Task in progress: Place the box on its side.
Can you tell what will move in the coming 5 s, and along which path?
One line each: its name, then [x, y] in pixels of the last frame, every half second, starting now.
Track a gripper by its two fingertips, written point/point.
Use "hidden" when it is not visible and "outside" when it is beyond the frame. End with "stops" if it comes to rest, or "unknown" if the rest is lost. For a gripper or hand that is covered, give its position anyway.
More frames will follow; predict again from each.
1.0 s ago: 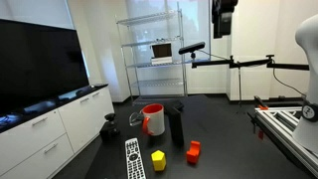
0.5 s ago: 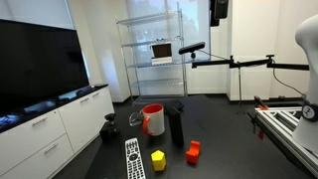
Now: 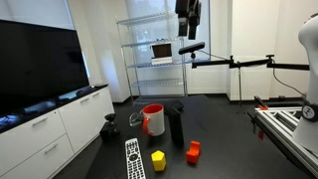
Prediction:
black rectangular box: [175, 126] [175, 126] [175, 126] [175, 126] [175, 126] [175, 126] [175, 125] [172, 123] [172, 119] [168, 117] [169, 119]
gripper: [191, 39]/[183, 37] [175, 63]/[159, 65] [174, 77]/[156, 82] [178, 91]/[162, 99] [180, 98]/[165, 107] [180, 112]/[167, 122] [175, 116]/[170, 120] [172, 113]/[167, 118] [173, 113]/[167, 117] [169, 112]/[162, 114] [171, 112]/[164, 114]

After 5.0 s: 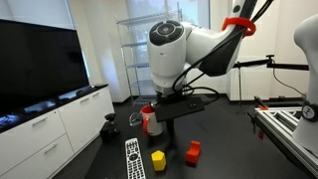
black rectangular box: [169, 119] [171, 123] [172, 128] stops
gripper: [171, 112]/[164, 114] [173, 111]/[166, 113] [176, 110]/[163, 114] [179, 110]/[159, 116] [191, 100]/[174, 109] [184, 99]/[172, 110] [184, 103]/[175, 116] [196, 111]/[197, 129] [193, 97]/[196, 110] [195, 93]/[199, 105] [194, 92]/[197, 105]

